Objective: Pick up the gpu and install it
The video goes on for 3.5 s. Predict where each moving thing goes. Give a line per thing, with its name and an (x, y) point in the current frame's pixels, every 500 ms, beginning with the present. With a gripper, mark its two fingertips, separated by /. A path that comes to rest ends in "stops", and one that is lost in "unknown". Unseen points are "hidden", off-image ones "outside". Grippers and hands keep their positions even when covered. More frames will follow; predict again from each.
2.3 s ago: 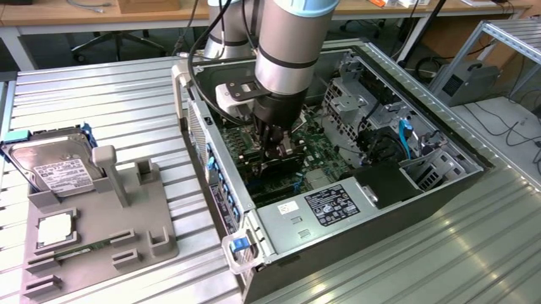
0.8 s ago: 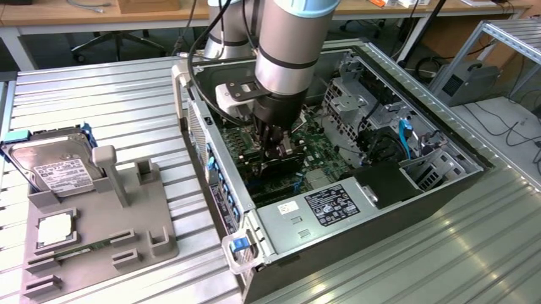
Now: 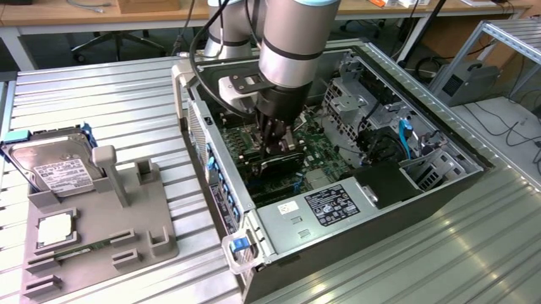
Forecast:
black robot gripper: (264, 155)/(275, 152) (266, 153)/(278, 150) (269, 149)/(282, 146) (271, 147)/(285, 143) (271, 146)/(286, 142) stops

